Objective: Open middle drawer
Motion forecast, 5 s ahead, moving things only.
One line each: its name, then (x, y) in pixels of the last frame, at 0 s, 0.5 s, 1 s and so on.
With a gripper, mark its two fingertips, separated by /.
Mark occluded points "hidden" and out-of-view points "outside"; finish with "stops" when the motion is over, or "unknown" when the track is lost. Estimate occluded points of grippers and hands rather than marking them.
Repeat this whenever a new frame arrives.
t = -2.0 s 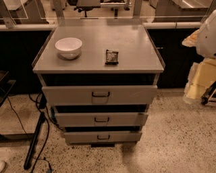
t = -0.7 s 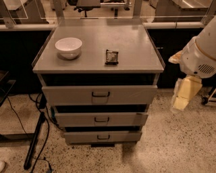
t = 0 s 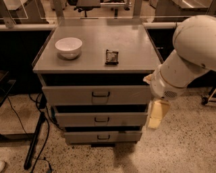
robot gripper with yellow fingers: (151, 129)/(144, 79) (149, 132)/(142, 82) (139, 140)/(133, 93) (131, 147)/(126, 102) (127, 151)/(123, 106) (119, 153)/(116, 110) (115, 154)/(113, 113) (113, 152)/(114, 114) (112, 151)/(114, 114) (108, 149)/(111, 113) (107, 148)/(109, 115)

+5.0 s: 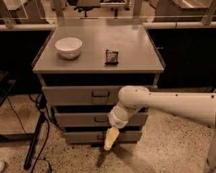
robot gripper with yellow fingers: (107, 148)/(109, 115) (106, 150)/(108, 117) (105, 151)/(107, 118) (103, 150)/(106, 117) (100, 149)/(106, 117) (96, 147)/(104, 115) (94, 143)/(103, 113) (93, 147)/(102, 115) (98, 153)/(103, 121) (101, 157)/(105, 125) (100, 154)/(104, 124)

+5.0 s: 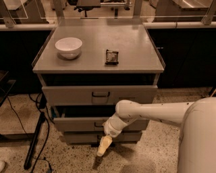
gray drawer with black handle: (101, 119) (101, 119) (101, 119) (101, 119) (101, 120) (101, 123) (101, 127) (101, 128) (101, 128) (101, 128) (101, 131)
robot gripper with yellow fingers: (100, 154)/(104, 124) (98, 152)/(102, 121) (98, 151)/(102, 121) (98, 153)/(103, 121) (98, 154)/(103, 122) (100, 162)/(103, 130) (101, 168)/(103, 135) (100, 168)/(103, 136) (100, 167)/(102, 136) (101, 169)/(102, 138) (105, 172)/(106, 146)

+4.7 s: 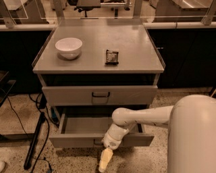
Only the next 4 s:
gray drawer with black handle: (101, 129) (101, 132) (101, 133) (101, 133) (101, 133) (101, 133) (101, 133) (101, 134) (101, 136)
robot gripper with yellow fingers: (101, 171)/(103, 139) (106, 172)/(107, 149) (107, 172)/(109, 149) (105, 172)/(108, 145) (104, 172)/(108, 140) (103, 168)/(108, 138) (103, 163)/(108, 136) (106, 167)/(110, 140) (108, 172)/(113, 145)

